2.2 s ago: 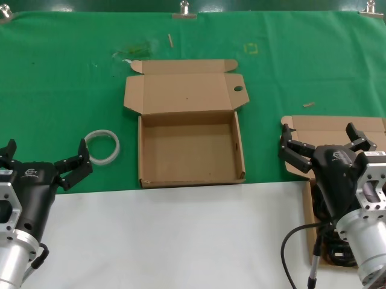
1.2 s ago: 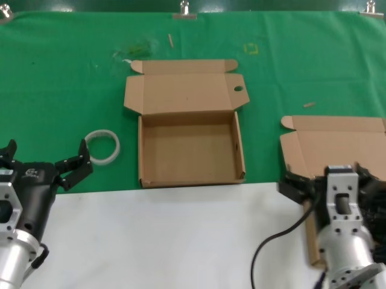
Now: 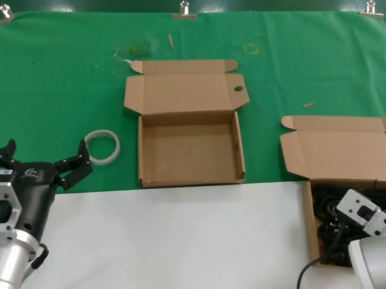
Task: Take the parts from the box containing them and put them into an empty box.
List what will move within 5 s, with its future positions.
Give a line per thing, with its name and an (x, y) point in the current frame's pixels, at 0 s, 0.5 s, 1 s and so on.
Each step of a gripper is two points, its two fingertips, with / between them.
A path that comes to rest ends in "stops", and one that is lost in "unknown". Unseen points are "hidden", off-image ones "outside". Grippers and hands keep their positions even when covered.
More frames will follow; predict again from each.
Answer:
bundled black power cord: (361, 207) (361, 207) (362, 207) (372, 207) (384, 191) (295, 158) (207, 125) (164, 112) (189, 128) (198, 137) (180, 136)
robot's right gripper: (373, 238)/outside (374, 228)/outside (378, 225)/outside outside outside (363, 152)/(369, 145) (237, 113)/(242, 106) (132, 120)/(137, 112) (171, 139)/(176, 132) (212, 144)/(217, 137) (181, 142)/(186, 135)

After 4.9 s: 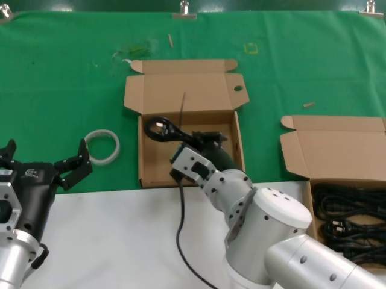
bundled black power cord: (185, 136) (166, 134) (188, 137) (204, 140) (199, 144) (194, 149) stops
robot's right gripper: (189, 142)/(194, 136) (170, 141)/(175, 134) (176, 142)/(181, 135) (207, 145)/(212, 138) (205, 147)/(213, 137) (202, 150)/(218, 131) (203, 143)/(240, 116) (215, 132)/(268, 110) (237, 123)/(296, 110) (264, 122)/(325, 116) (288, 127)/(350, 126)

